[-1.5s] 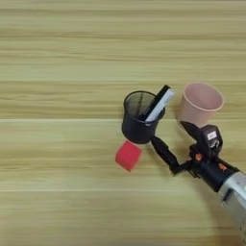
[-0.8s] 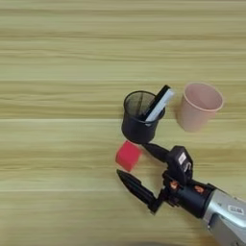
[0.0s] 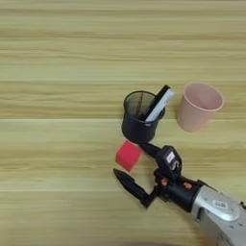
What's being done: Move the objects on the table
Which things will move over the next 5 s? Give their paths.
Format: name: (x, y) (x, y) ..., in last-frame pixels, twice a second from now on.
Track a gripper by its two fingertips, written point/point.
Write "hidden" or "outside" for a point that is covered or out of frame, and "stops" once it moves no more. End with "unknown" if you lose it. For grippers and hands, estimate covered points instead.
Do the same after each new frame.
red cube: (128, 156) (128, 156) (128, 156) (128, 155) (129, 155) (134, 155) (157, 150) (172, 146) (173, 140) (174, 129) (174, 125)
black robot gripper: (114, 169)/(138, 144) (113, 167)/(136, 143) (113, 166)/(135, 143) (114, 163)/(133, 144) (117, 160)/(132, 146) (123, 161)/(138, 147) (145, 156)/(161, 143) (159, 150)/(176, 139) (160, 142)/(178, 133) (161, 129)/(179, 121) (161, 125)/(179, 118)

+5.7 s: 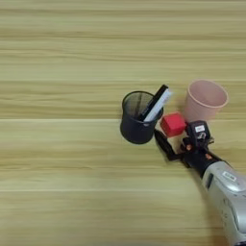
black robot gripper: (154, 129)/(185, 118) (148, 137)/(182, 126) (147, 140)/(181, 131) (146, 139)/(180, 131) (145, 137)/(178, 128) (141, 137)/(173, 127) (140, 130)/(172, 120) (139, 124)/(172, 113) (139, 117)/(173, 107) (141, 110)/(175, 100) (141, 105)/(171, 97)

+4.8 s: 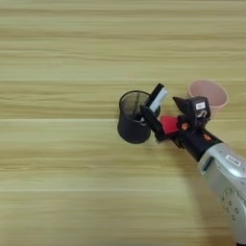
white marker with black cap: (151, 111) (151, 111) (151, 111) (151, 110) (153, 110) (154, 109) (155, 108) (157, 105) (160, 98) (169, 88) (178, 78)
black robot gripper: (141, 106)/(173, 97) (142, 104)/(169, 98) (144, 103)/(164, 98) (145, 101)/(162, 98) (148, 100)/(161, 97) (150, 99)/(160, 96) (152, 96)/(161, 94) (154, 92)/(163, 89) (158, 85)/(168, 83) (168, 74)/(179, 73) (178, 64)/(189, 63)

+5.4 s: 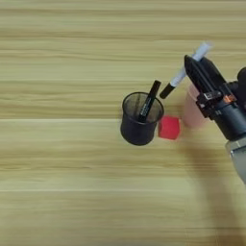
white marker with black cap: (186, 70) (207, 70) (239, 93) (244, 121) (241, 139) (236, 143) (231, 144) (229, 142) (228, 140) stops
black robot gripper: (186, 56)/(198, 56) (208, 55)/(219, 55) (240, 68)/(244, 69) outside (239, 123)/(244, 121) (231, 125)/(237, 123) (219, 126)/(226, 125) (214, 124)/(225, 124) (209, 121)/(224, 123) (217, 114)/(234, 115) (225, 107)/(244, 107)

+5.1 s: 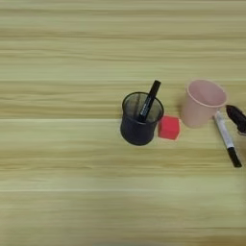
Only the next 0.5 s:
black robot gripper: (226, 105)/(244, 106) (244, 84)/(244, 85)

